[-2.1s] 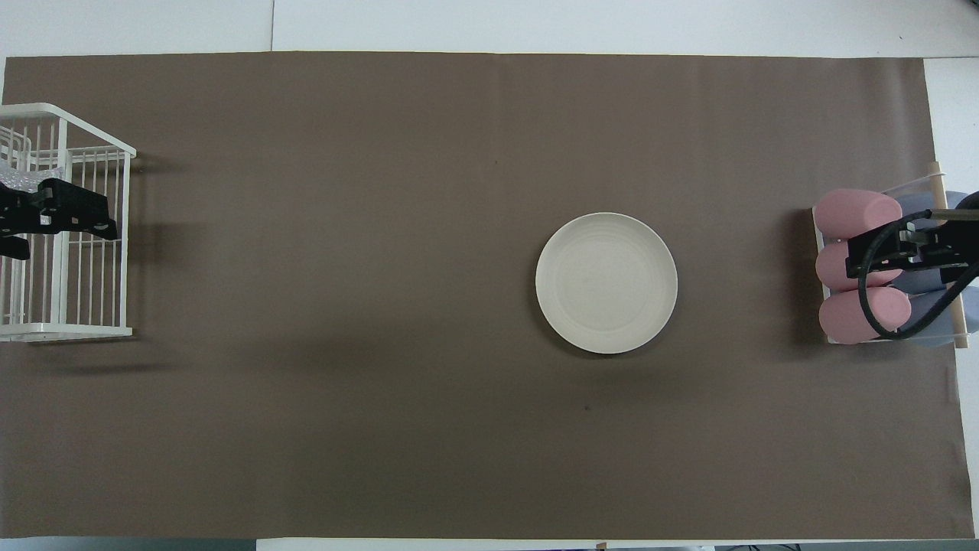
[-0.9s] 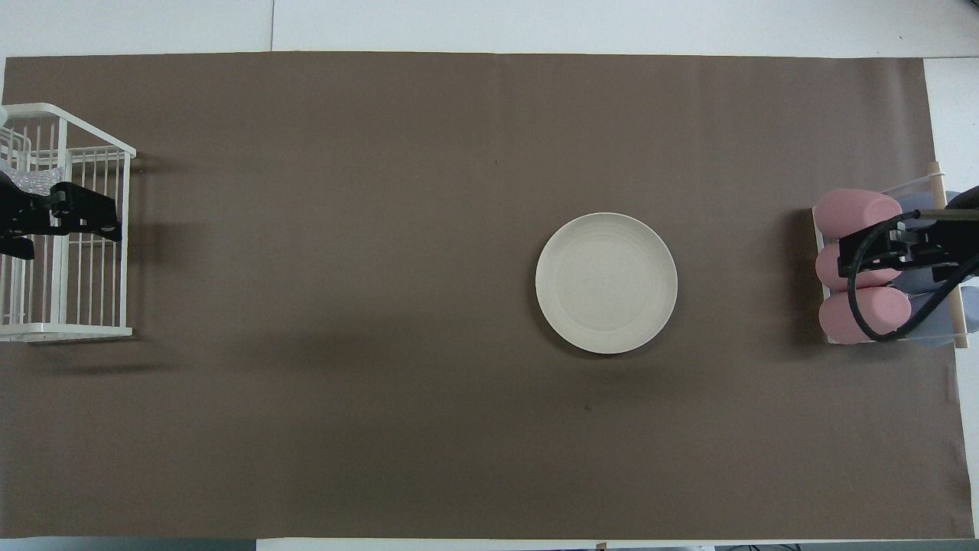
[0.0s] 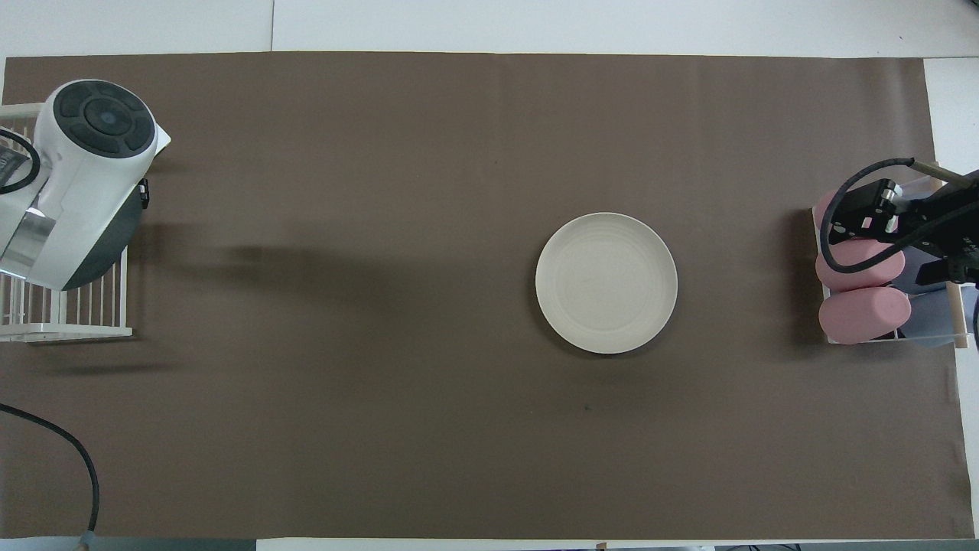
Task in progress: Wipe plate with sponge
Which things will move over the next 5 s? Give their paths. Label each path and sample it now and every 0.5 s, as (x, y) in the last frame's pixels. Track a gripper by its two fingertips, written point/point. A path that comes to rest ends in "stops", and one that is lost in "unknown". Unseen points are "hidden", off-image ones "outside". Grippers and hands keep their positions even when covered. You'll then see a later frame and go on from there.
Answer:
silver mesh sponge: hidden hidden hidden hidden hidden hidden (174, 187) (265, 193) (356, 249) (407, 297) (424, 305)
robot's left gripper: (107, 206)/(23, 205) (92, 204)/(12, 203) (73, 202)/(12, 202) (44, 200)/(41, 200) (39, 189)/(36, 189) (75, 190)/(73, 191) (150, 171)/(149, 172) (235, 181)/(234, 183) (330, 239)/(330, 240) (384, 306)/(384, 307) (395, 303)/(395, 304)
robot's right gripper: (919, 272)/(835, 234) (830, 298)/(773, 229) (724, 320)/(688, 239) (706, 307)/(674, 227) (682, 319)/(650, 239) (583, 295)/(565, 216) (532, 294)/(517, 218) (554, 326)/(534, 250) (536, 315)/(509, 245) (508, 301)/(483, 229) (464, 325)/(443, 252)

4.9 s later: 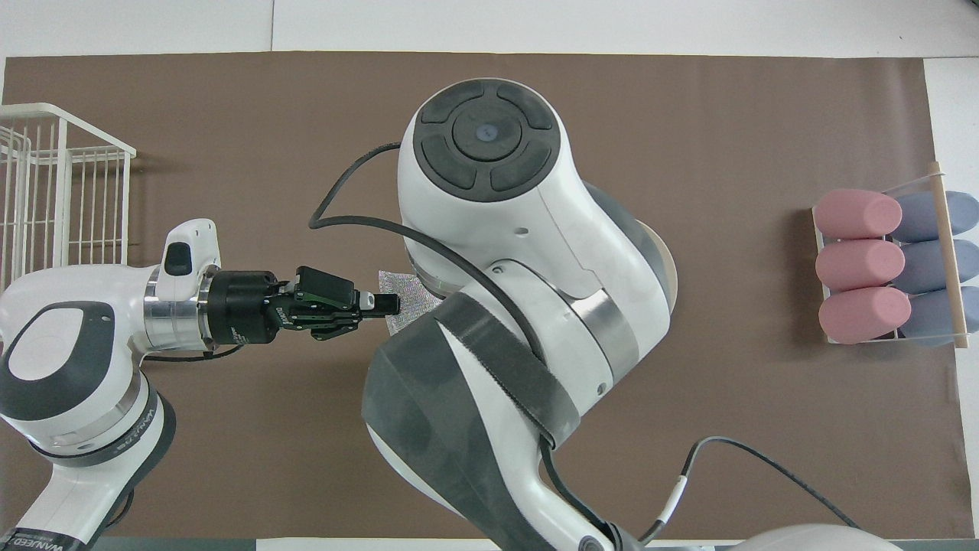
silver mesh sponge: (424, 305) (422, 305) (422, 305) (422, 306) (437, 302) (519, 279) (553, 284) (577, 309) (585, 316) (619, 306) (598, 308)
robot's left gripper: (395, 303)/(395, 304) (394, 298)/(394, 299) (393, 297)/(394, 298) (394, 298)/(394, 299) (393, 294)/(394, 302) (375, 272)/(381, 308) (371, 275)/(366, 307) (329, 280)/(310, 305) (306, 277)/(277, 296) (302, 280)/(269, 299) (300, 276)/(267, 296)
robot's right gripper: (464, 326)/(443, 252) (456, 316)/(438, 245) (450, 331)/(434, 266) (444, 311)/(438, 290) (451, 301)/(448, 293) (543, 265)/(538, 259) (568, 276)/(565, 270) (586, 298)/(584, 293) (595, 309)/(592, 304) (627, 296)/(623, 291) (621, 292)/(618, 287)

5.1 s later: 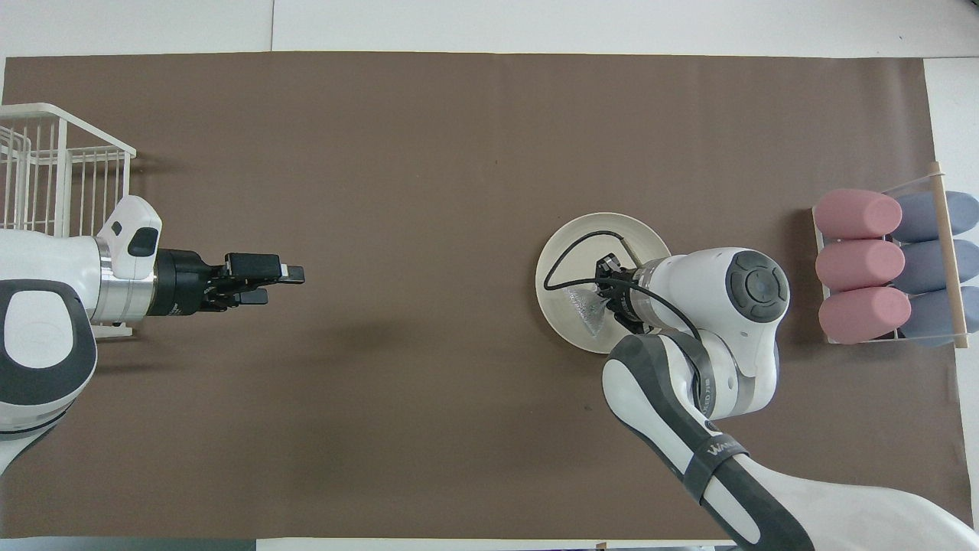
silver mesh sponge: (590, 309) (585, 305) (610, 294) (624, 291) (592, 307) (550, 315) (509, 314) (464, 315) (418, 317) stops
robot's left gripper: (299, 274)/(266, 294) (299, 273)/(265, 294) (298, 272)/(264, 293) (296, 268)/(262, 289) (295, 266)/(261, 287) (294, 265)/(261, 286) (301, 262)/(269, 286) (348, 261)/(330, 293) (398, 280)/(380, 306) (406, 295)/(392, 311) (403, 302)/(402, 303)
robot's right gripper: (600, 299)/(597, 294) (594, 295)/(591, 290) (616, 277)/(612, 273) (633, 272)/(629, 268) (599, 292)/(596, 288) (569, 308)/(566, 303) (533, 304)/(531, 298) (466, 316)/(464, 309) (440, 313)/(438, 305) stops

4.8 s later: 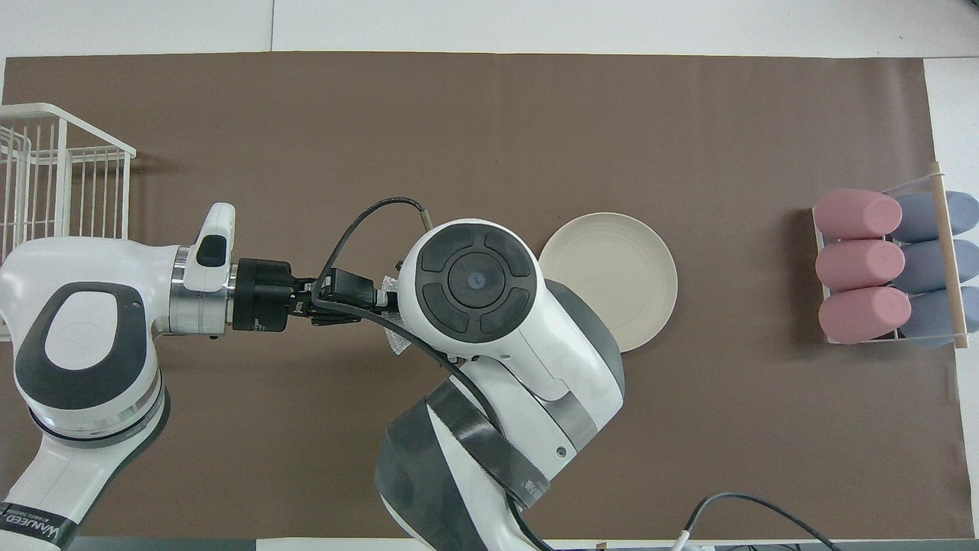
silver mesh sponge: (418, 315) (416, 312) (407, 307) (336, 290) (227, 276) (99, 262) hidden hidden (18, 214) stops
robot's left gripper: (404, 300)/(401, 304) (402, 302)/(402, 303) (383, 295)/(382, 296) (315, 277)/(313, 278) (229, 257)/(227, 258) (79, 238)/(75, 239) outside (11, 202)/(7, 202) (29, 206)/(25, 206) (42, 207)/(38, 207) (65, 198)/(23, 199)
robot's right gripper: (437, 311)/(436, 303) (439, 309)/(438, 300) (503, 311)/(472, 257) (662, 310)/(594, 276) (751, 286)/(673, 282) (815, 273)/(742, 283) (860, 271)/(786, 276) (897, 238)/(818, 243) (921, 246)/(843, 251) (940, 250)/(861, 250) (935, 251)/(856, 249)

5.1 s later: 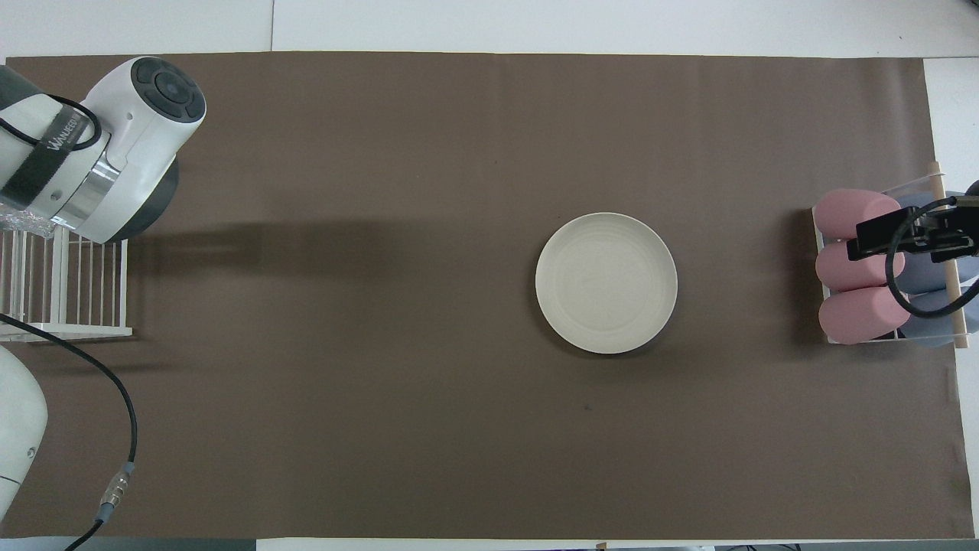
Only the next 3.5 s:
robot's left gripper: (76, 196)/(13, 197) (100, 193)/(20, 202) (100, 177)/(20, 207) (25, 217)/outside (52, 234)/outside (86, 252)/(5, 269) (76, 267)/outside (73, 259)/outside
robot's right gripper: (933, 251)/(854, 249) (936, 250)/(856, 249) (937, 243)/(856, 242) (937, 241)/(857, 241) (937, 241)/(857, 241) (937, 241)/(857, 241) (949, 241)/(866, 241) (959, 243)/(872, 246)

